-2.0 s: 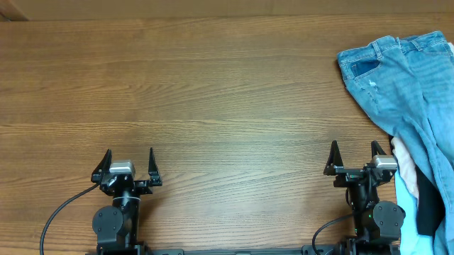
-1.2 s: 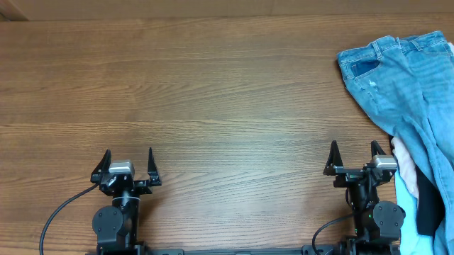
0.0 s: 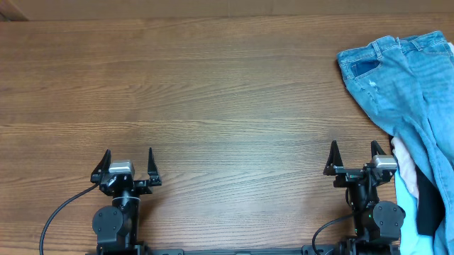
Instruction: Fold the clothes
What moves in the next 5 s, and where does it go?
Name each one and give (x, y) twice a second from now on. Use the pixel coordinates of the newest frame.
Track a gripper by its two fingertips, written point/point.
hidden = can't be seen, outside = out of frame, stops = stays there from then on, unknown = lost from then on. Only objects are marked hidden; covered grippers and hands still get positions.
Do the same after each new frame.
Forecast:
robot's left gripper: (110, 151)/(148, 148) (110, 151)/(148, 148) (110, 151)/(148, 148) (110, 151)/(148, 148) (110, 151)/(148, 148) (122, 143)/(160, 146) (119, 108)/(161, 117) (144, 67)/(177, 78) (170, 67)/(203, 87) (177, 74)/(206, 86) (183, 75)/(213, 88)
robot's right gripper: (334, 142)/(372, 142) (334, 142)/(372, 142) (334, 142)/(372, 142) (334, 142)/(372, 142) (334, 142)/(372, 142) (315, 148)/(347, 138) (319, 136)/(346, 126) (331, 88)/(367, 96) (370, 43)/(394, 60) (378, 38)/(405, 53) (385, 66)/(386, 67)

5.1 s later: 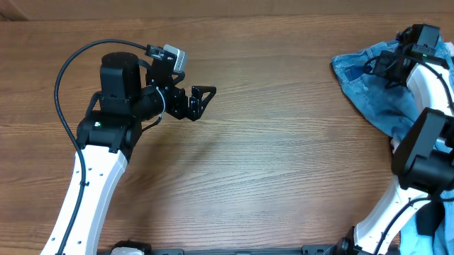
light blue jeans: (417, 112) (341, 124) (255, 158) (231, 174) (231, 174) (227, 169) (221, 161) (173, 149) (142, 154) (143, 154) (149, 147)
robot's left gripper: (183, 75)/(213, 88) (170, 58)/(205, 70) (86, 36)/(143, 40) (95, 68)/(148, 73) (142, 110)/(176, 110) (136, 139)/(162, 133) (141, 112)/(141, 112) (69, 111)/(69, 111) (24, 128)/(25, 126) (23, 129)/(37, 114) (27, 125)/(40, 111)
robot's right gripper: (384, 68)/(384, 68) (325, 25)/(325, 25) (166, 103)/(174, 96) (242, 78)/(267, 75) (291, 71)/(315, 79) (290, 74)/(314, 83) (290, 74)/(314, 82) (295, 85)/(323, 93) (303, 120)/(333, 127) (278, 166)/(306, 164) (291, 174)/(291, 174)

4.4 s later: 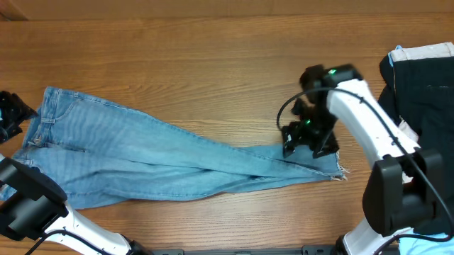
light blue jeans: (142, 156) (148, 149) (153, 142) (173, 143) (177, 144) stops
robot's left gripper: (21, 130)/(36, 115) (26, 126)/(40, 111) (40, 109)/(43, 105) (38, 95)/(47, 89) (53, 89)/(64, 82) (57, 86)/(69, 81) (57, 85)/(69, 80) (57, 84)/(69, 78) (57, 83)/(70, 78) (69, 79)/(82, 75) (96, 77)/(112, 77)
robot's right gripper: (284, 158)/(312, 158) (286, 174)/(295, 173) (289, 93)/(289, 93) (307, 61)/(331, 63) (345, 83)/(371, 94) (338, 115)/(359, 130) (339, 126)/(341, 128) (350, 136)/(350, 136) (332, 80)/(343, 89) (364, 85)/(376, 99) (332, 95)/(341, 104)

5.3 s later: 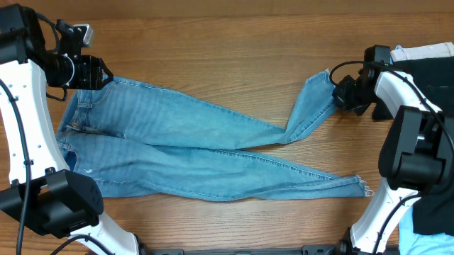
light blue jeans: (177, 144) (184, 145) (190, 146) (190, 146) (190, 146) (190, 146) (190, 146) (190, 146) (190, 146) (189, 137) (186, 129)
robot's left gripper: (94, 77)/(111, 77) (90, 74)/(110, 74) (99, 70)/(110, 70) (123, 89)/(138, 90) (117, 92)/(127, 92) (77, 91)/(92, 87) (90, 86)/(101, 83) (91, 90)/(106, 86) (95, 88)/(105, 85) (96, 78)/(97, 78) (68, 64)/(68, 64)
robot's right gripper: (336, 104)/(337, 105) (358, 130)/(358, 130) (373, 144)/(374, 144) (373, 144)/(373, 144) (373, 145)/(373, 145) (373, 145)/(373, 145) (373, 145)/(373, 145) (372, 146)/(372, 146) (372, 146)/(372, 146) (372, 147)/(372, 147) (366, 142)/(366, 142)

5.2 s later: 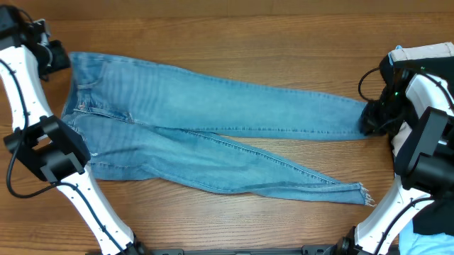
robot's left gripper: (50, 66)/(66, 60) (88, 60)/(88, 60) (149, 52)/(150, 52) (148, 53)/(152, 53) (141, 64)/(151, 64) (67, 39)/(89, 38) (66, 118)/(95, 111) (81, 149)/(99, 139) (88, 152)/(98, 146) (60, 162)/(70, 154) (54, 163)/(67, 151)
robot's right gripper: (362, 130)/(366, 133) (338, 96)/(338, 97) (306, 100)/(306, 100) (300, 68)/(300, 68) (325, 36)/(338, 49) (365, 32)/(391, 46) (388, 70)/(426, 97) (352, 117)/(381, 141) (374, 136)/(399, 165) (357, 167)/(375, 189) (342, 176)/(350, 187)

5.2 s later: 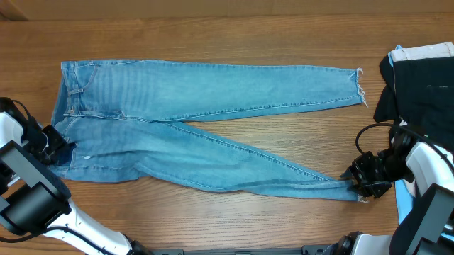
light blue jeans: (179, 124) (179, 124) (179, 124) (179, 124) (179, 124) (179, 124) (179, 124) (181, 121) (186, 116) (190, 112) (190, 112)
robot's left gripper: (54, 163)/(67, 151) (54, 163)/(68, 152) (54, 163)/(68, 151) (55, 164)/(70, 151) (55, 164)/(70, 151) (54, 164)/(69, 151) (43, 151)/(59, 138) stops
robot's right gripper: (342, 177)/(349, 188) (348, 174)/(348, 174) (324, 135)/(335, 144) (287, 160)/(300, 163) (287, 166)/(299, 169) (299, 141)/(301, 142) (282, 146)/(299, 151) (277, 163)/(278, 163) (295, 112)/(308, 114) (334, 104)/(351, 114) (337, 111)/(340, 114)

